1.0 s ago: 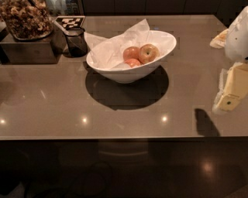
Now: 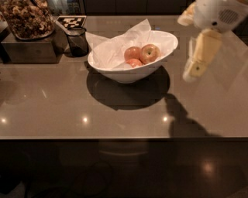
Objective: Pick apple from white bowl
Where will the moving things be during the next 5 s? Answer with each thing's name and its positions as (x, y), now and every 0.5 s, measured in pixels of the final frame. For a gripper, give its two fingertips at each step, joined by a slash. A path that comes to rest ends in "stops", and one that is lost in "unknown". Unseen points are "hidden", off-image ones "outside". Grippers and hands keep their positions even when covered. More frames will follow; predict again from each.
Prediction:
robot gripper: (188, 79)/(191, 55) (167, 58)/(169, 35) (157, 54)/(160, 32) (148, 50)/(152, 29) (143, 44)/(146, 25) (139, 42)/(142, 25) (132, 44)/(132, 29) (130, 49)/(130, 35) (133, 56)/(134, 41) (136, 61)/(138, 44) (136, 63)/(139, 46)

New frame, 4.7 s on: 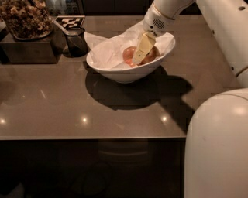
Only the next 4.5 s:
large red-yellow apple: (148, 54) (148, 54) (149, 54) (149, 54) (149, 55) (149, 55) (149, 54) (149, 53) (150, 50) (153, 41)
robot gripper: (136, 62)/(138, 45) (136, 63)/(139, 46) (138, 64)/(140, 47) (140, 65)/(142, 48) (142, 65)/(145, 48) (141, 66)/(144, 49) (140, 67)/(143, 50) (140, 66)/(144, 48) (142, 62)/(146, 44) (146, 52)/(150, 34)

